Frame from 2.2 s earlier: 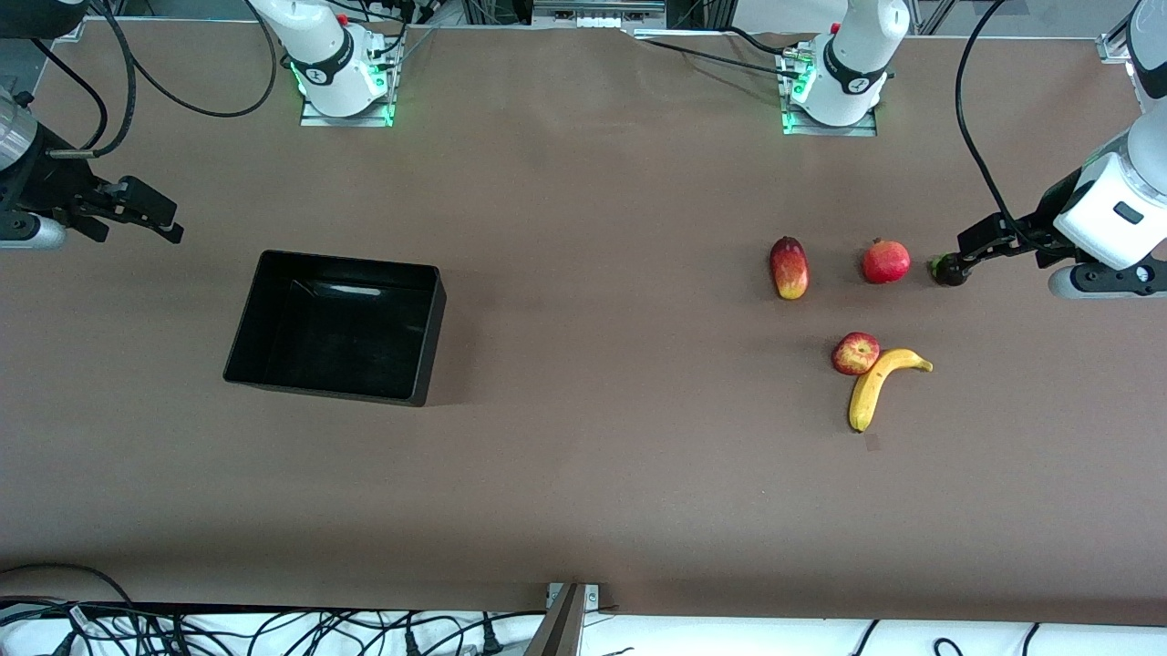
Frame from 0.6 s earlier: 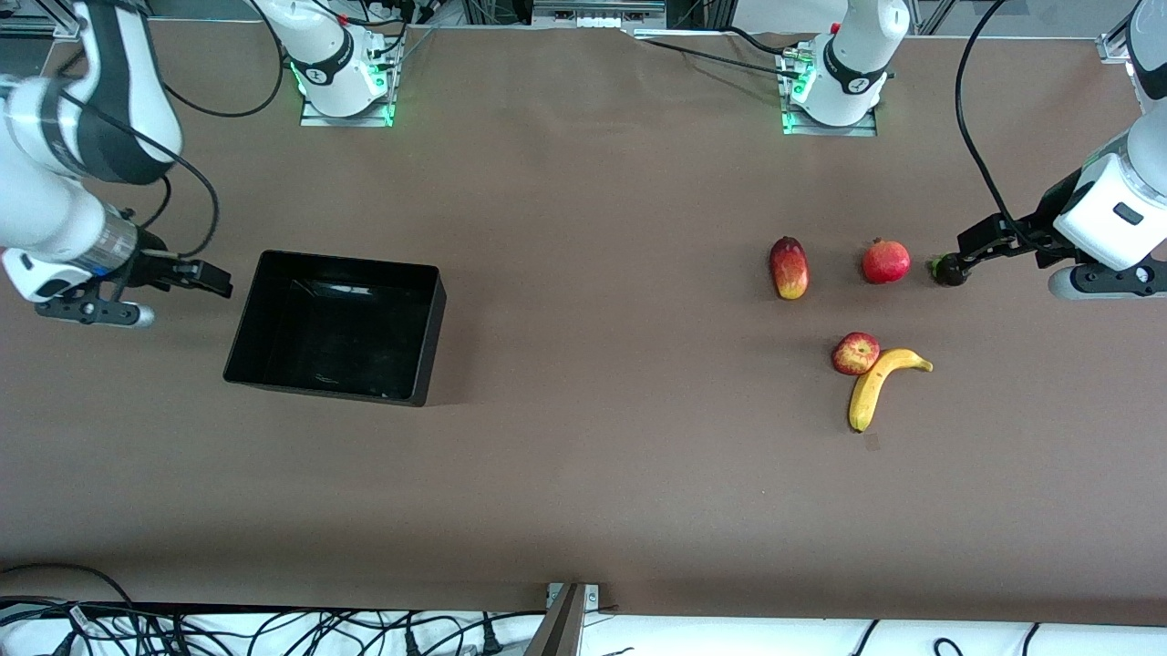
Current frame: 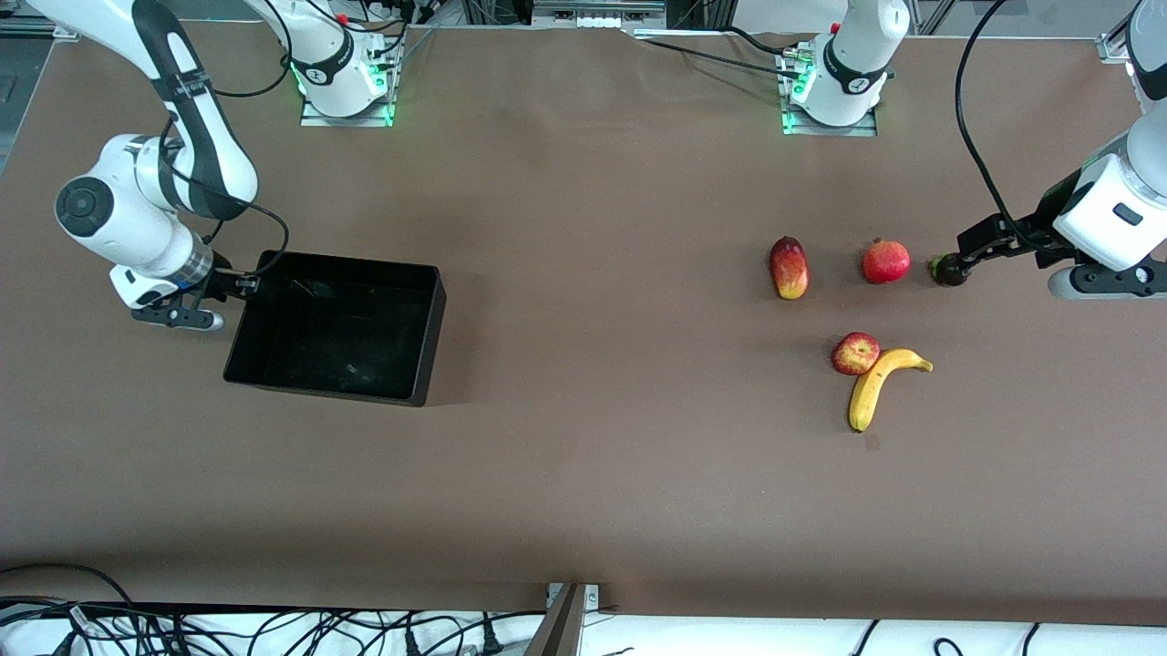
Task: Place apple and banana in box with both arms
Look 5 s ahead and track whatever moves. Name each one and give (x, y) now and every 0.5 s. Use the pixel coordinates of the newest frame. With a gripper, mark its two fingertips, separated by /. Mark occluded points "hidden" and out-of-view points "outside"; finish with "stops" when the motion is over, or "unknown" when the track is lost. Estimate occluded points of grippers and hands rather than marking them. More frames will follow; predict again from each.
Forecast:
black box: (336, 328) (335, 330) (334, 335) (447, 321) (561, 307) (667, 294) (684, 299) stops
robot's left gripper: (961, 264)/(1033, 262) (960, 264)/(1033, 263) (960, 264)/(1033, 263) (961, 264)/(1033, 263) (961, 265)/(1033, 263) (961, 265)/(1033, 263) (960, 264)/(1032, 263) (959, 264)/(1031, 263) (959, 264)/(1031, 263) (948, 263)/(1020, 263) (910, 284)/(977, 286)
robot's right gripper: (224, 297)/(270, 303) (249, 306)/(270, 309) (260, 314)/(262, 314) (309, 320)/(311, 320) (480, 296)/(482, 296) (571, 279)/(573, 279) (591, 288)/(593, 288) (577, 296)/(604, 296) (439, 301)/(500, 309) (243, 286)/(315, 287) (189, 269)/(260, 272)

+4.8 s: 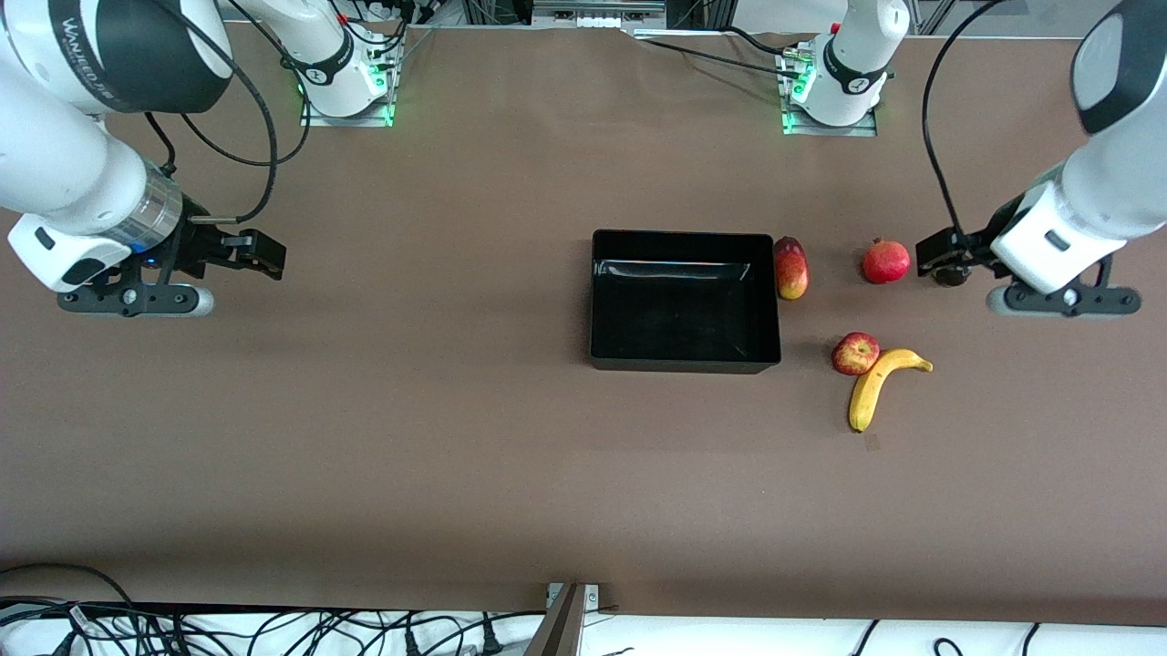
red-yellow apple: (855, 354) (855, 354) (855, 354) (855, 354) (855, 354) (855, 354) (855, 356) (849, 354) (802, 330) (733, 299) hidden
robot's left gripper: (921, 271)/(991, 273) (884, 309)/(946, 312) (842, 338)/(894, 345) (849, 348)/(897, 359) (841, 348)/(888, 360) (837, 347)/(884, 359) (831, 346)/(877, 357) (838, 349)/(873, 358) (796, 320)/(835, 327) (670, 281)/(709, 279) (619, 288)/(654, 284)
robot's right gripper: (203, 270)/(274, 272) (133, 257)/(205, 254) (110, 239)/(178, 233) (79, 231)/(152, 226) (79, 230)/(152, 226) (66, 229)/(139, 227) stops

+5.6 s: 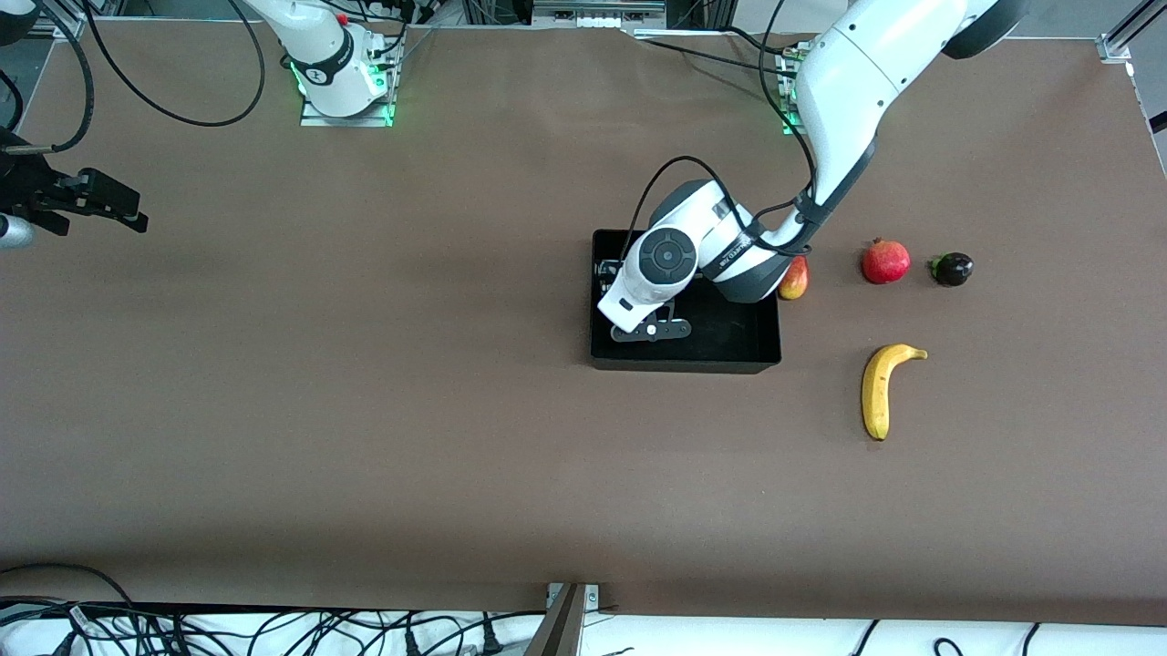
yellow banana: (884, 386) (884, 386) (884, 386) (884, 386) (884, 386) (884, 386) (884, 386) (884, 386) (884, 386) (873, 373) (778, 309)
robot's left gripper: (618, 294)/(652, 291) (614, 301)/(661, 297) (640, 305)/(691, 301) (755, 325)/(812, 329) (859, 323)/(918, 332) (873, 330)/(928, 338) (872, 348)/(922, 358) (859, 367)/(906, 380) (859, 384)/(888, 393) (865, 385)/(882, 391) (747, 294)/(765, 302)

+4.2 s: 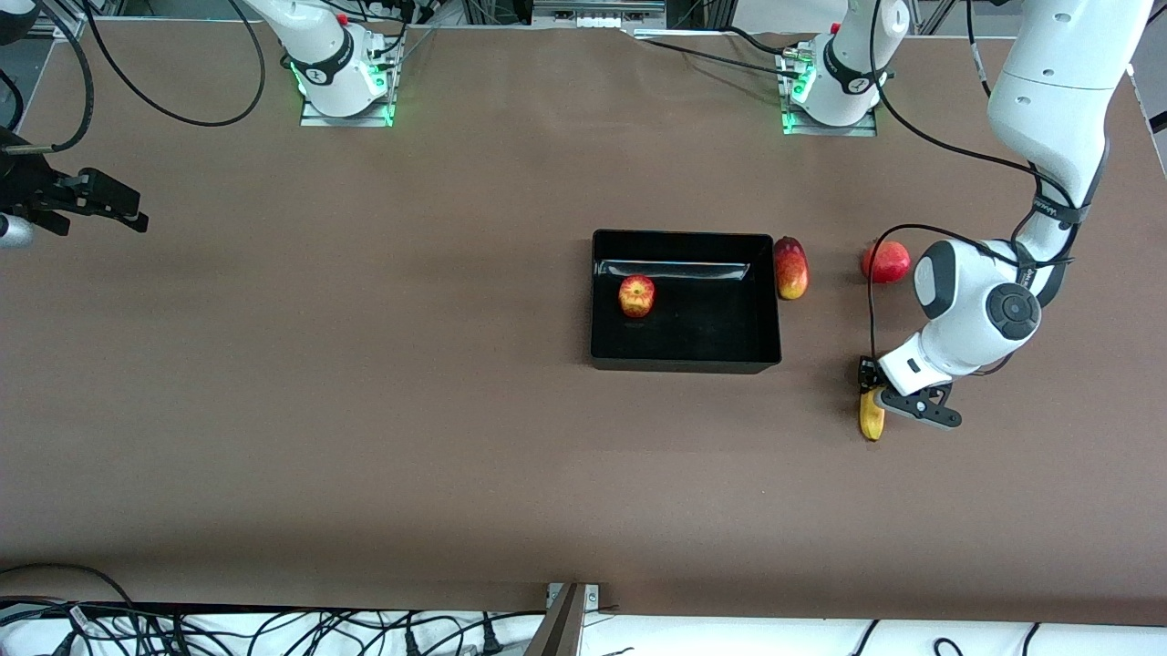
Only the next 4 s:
yellow banana: (882, 388) (869, 366) (733, 281) (717, 283) (708, 290) stops
robot's left gripper: (862, 389)/(881, 396) (851, 364)/(868, 372) (711, 272)/(728, 280) (696, 273)/(712, 280) (685, 286)/(700, 293) (682, 291)/(702, 299) (679, 289)/(724, 307) (783, 279)/(840, 293) (904, 233)/(971, 243)

